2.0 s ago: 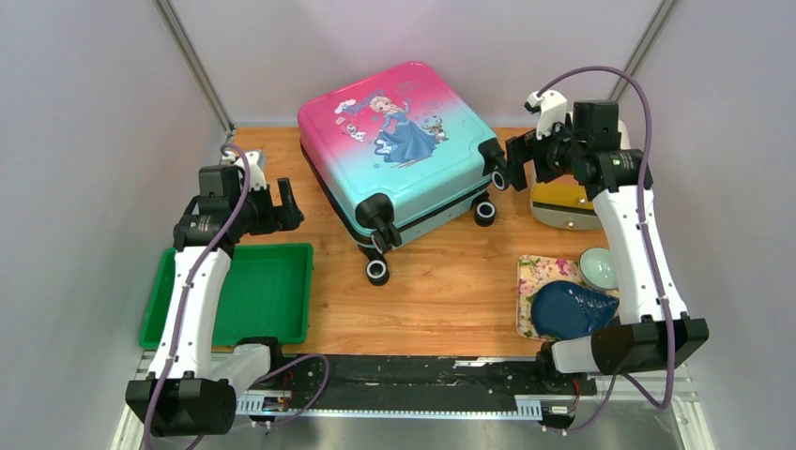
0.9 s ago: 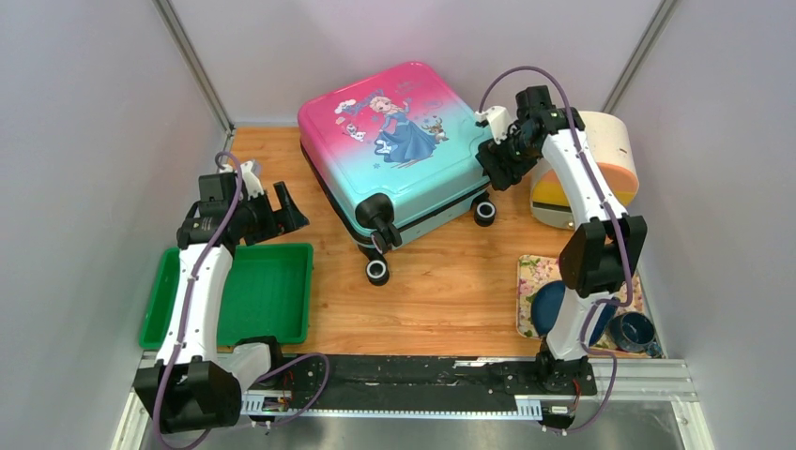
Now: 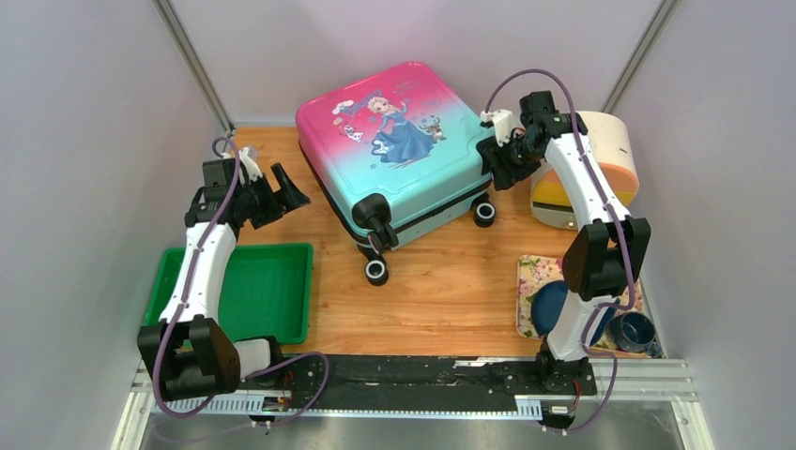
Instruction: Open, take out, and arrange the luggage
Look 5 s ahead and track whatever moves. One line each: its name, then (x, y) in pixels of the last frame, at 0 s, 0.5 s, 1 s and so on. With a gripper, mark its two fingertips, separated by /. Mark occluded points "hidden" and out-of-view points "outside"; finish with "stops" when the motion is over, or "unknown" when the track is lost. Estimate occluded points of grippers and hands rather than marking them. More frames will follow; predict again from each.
pink and teal suitcase: (397, 159) (396, 162) (399, 167) (411, 172) (412, 173) (408, 173) (398, 173) (399, 173) (398, 169) (393, 165) (378, 157)
robot's left gripper: (283, 214)/(308, 200) (288, 211)/(311, 196) (301, 200)/(318, 185) (311, 164)/(325, 151) (294, 166)/(321, 170) (313, 222)/(339, 231) (296, 169)/(324, 169) (326, 143)/(346, 138) (344, 111)/(365, 111) (267, 139)/(297, 139) (290, 205)/(311, 196)
robot's right gripper: (496, 188)/(510, 178) (495, 187)/(510, 178) (492, 210)/(507, 202) (480, 236)/(506, 218) (519, 192)/(533, 186) (503, 233)/(509, 229) (479, 245)/(484, 240) (499, 249)/(504, 243) (481, 248)/(485, 242) (437, 243)/(443, 236) (394, 243)/(405, 226)

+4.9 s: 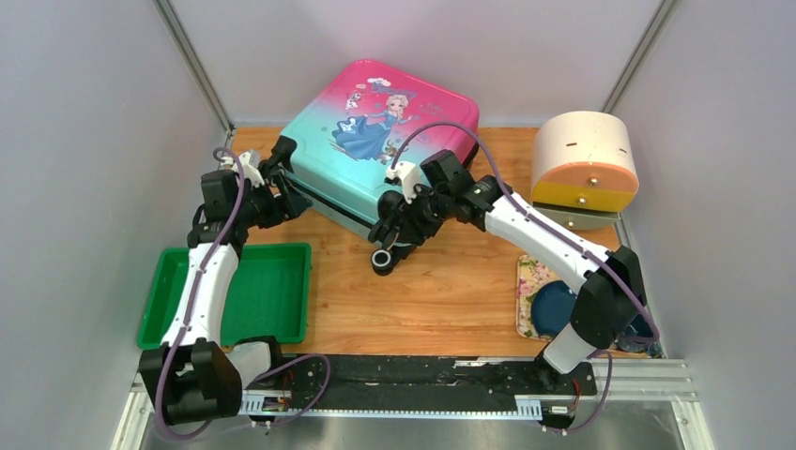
pink and teal suitcase: (377, 157) (379, 157) (381, 157) (381, 157) (386, 156) (395, 155) (376, 161) (360, 164) stops
robot's left gripper: (288, 210)/(310, 201) (290, 183)/(309, 173) (293, 183)/(313, 178) (301, 200)/(320, 198) (289, 190)/(306, 180) (300, 143)/(319, 138) (259, 116)/(282, 114) (247, 178)/(269, 171) (238, 190)/(254, 178) (253, 196)/(268, 186) (261, 198)/(276, 188)
robot's right gripper: (400, 240)/(409, 229) (449, 187)/(472, 169) (486, 110)/(510, 115) (484, 91)/(499, 100) (462, 135)/(466, 138) (482, 166)/(489, 165) (457, 198)/(464, 196) (445, 172)/(462, 164) (457, 157)/(473, 154) (456, 159)/(466, 155) (447, 179)/(458, 181)

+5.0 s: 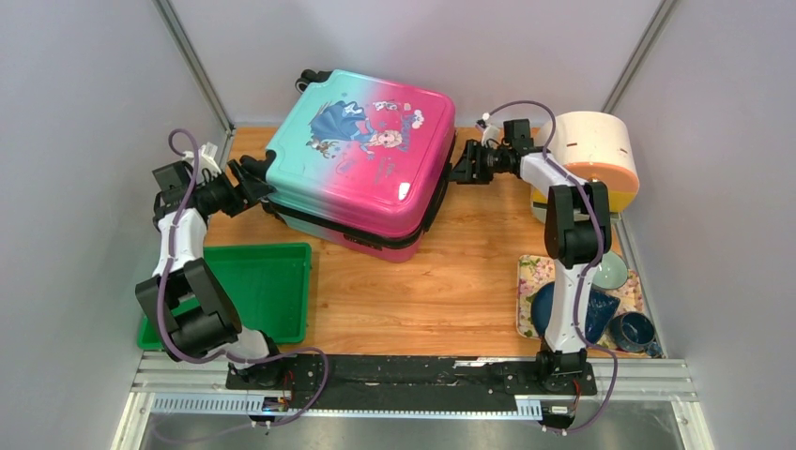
robot's left gripper: (262, 198)/(276, 188) (265, 191)/(276, 180) (260, 191)/(274, 181) (249, 187)/(265, 178) (247, 188)/(263, 180) (253, 195)/(266, 184) (244, 177)/(257, 166) (243, 174)/(259, 166) (241, 177)/(260, 173) stops
robot's right gripper: (446, 179)/(456, 181) (446, 188)/(447, 188) (436, 206)/(446, 212) (440, 176)/(447, 182) (442, 186)/(451, 191) (440, 187)/(441, 188) (429, 210)/(444, 215) (480, 159)/(492, 150) (461, 170)/(468, 159) (460, 163)/(464, 151) (459, 161)/(462, 153)

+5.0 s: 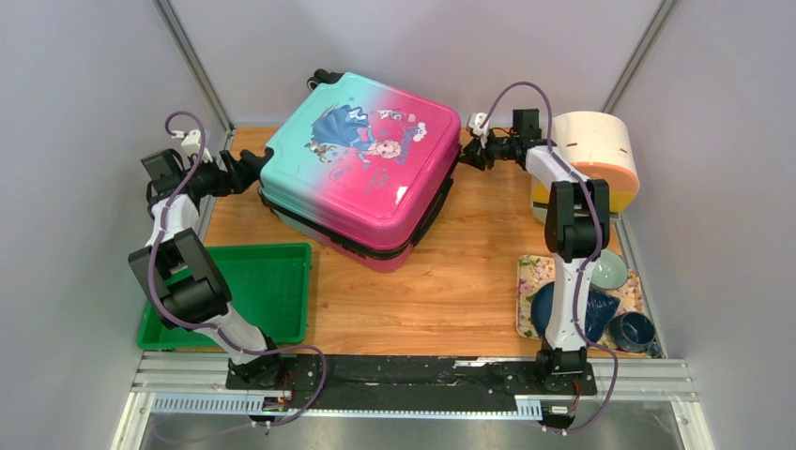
pink and teal suitcase: (358, 169) (358, 169) (358, 169) (358, 169) (358, 169) (361, 172) (360, 168) (357, 160) (357, 156) (360, 154) (363, 152)
robot's left gripper: (240, 176)/(259, 175) (240, 176)/(259, 175) (242, 181)/(261, 180) (242, 181)/(261, 180) (243, 181)/(261, 180) (266, 201)/(282, 202) (281, 214)/(297, 217) (332, 229)/(345, 240) (370, 238)/(381, 252) (396, 239)/(406, 253) (363, 227)/(377, 240)
robot's right gripper: (459, 160)/(461, 152) (460, 157)/(460, 157) (455, 180)/(455, 180) (449, 188)/(449, 187) (445, 188)/(445, 188) (436, 217)/(436, 217) (438, 195)/(438, 195) (447, 179)/(447, 179) (439, 210)/(439, 210) (443, 212)/(443, 212) (437, 219)/(439, 219)

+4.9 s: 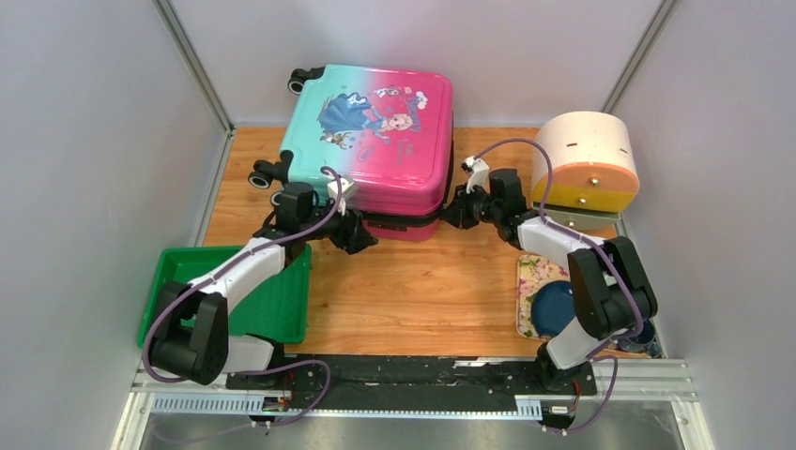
pink and teal suitcase: (363, 152) (363, 152) (363, 152) (363, 152) (363, 152) (363, 152) (363, 152) (372, 152) (382, 153) stops
robot's left gripper: (364, 227)/(378, 240) (356, 227)/(371, 239) (349, 229)/(364, 242) (342, 229)/(357, 241) (300, 214)/(318, 219) (242, 150)/(269, 155) (254, 147)/(273, 152) (280, 162)/(290, 168) (290, 161)/(306, 184) (300, 196)/(311, 221) (294, 188)/(305, 216)
robot's right gripper: (438, 217)/(439, 216) (433, 225)/(438, 222) (447, 216)/(455, 209) (440, 216)/(446, 208) (440, 214)/(440, 214) (435, 223)/(435, 223) (426, 233)/(426, 233) (440, 221)/(440, 221) (466, 216)/(466, 216) stops

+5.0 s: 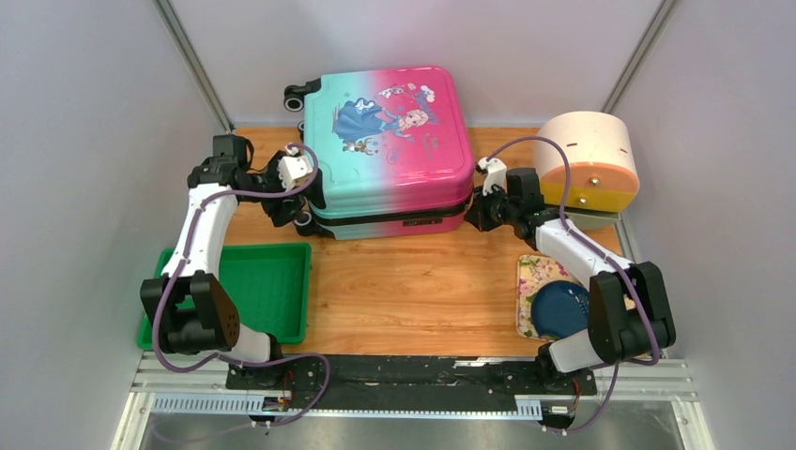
pink and teal suitcase: (384, 154) (384, 154) (388, 155) (396, 157) (404, 159) (407, 159) (407, 159) (407, 159) (407, 159) (395, 163) (382, 159)
robot's left gripper: (294, 188)/(305, 216) (296, 192)/(300, 204) (298, 192)/(306, 211) (349, 207)/(356, 226) (388, 224)/(397, 237) (321, 181)/(339, 200) (273, 135)/(294, 154) (282, 138)/(301, 155) (302, 138)/(312, 148) (293, 167)/(305, 178) (289, 191)/(304, 198)
robot's right gripper: (464, 218)/(464, 218) (463, 218)/(463, 218) (443, 229)/(443, 229) (460, 208)/(460, 208) (435, 241)/(435, 241) (441, 238)/(441, 238) (442, 238)/(442, 238) (443, 238)/(443, 238) (444, 237)/(444, 237) (448, 226)/(448, 226) (457, 204)/(457, 204)

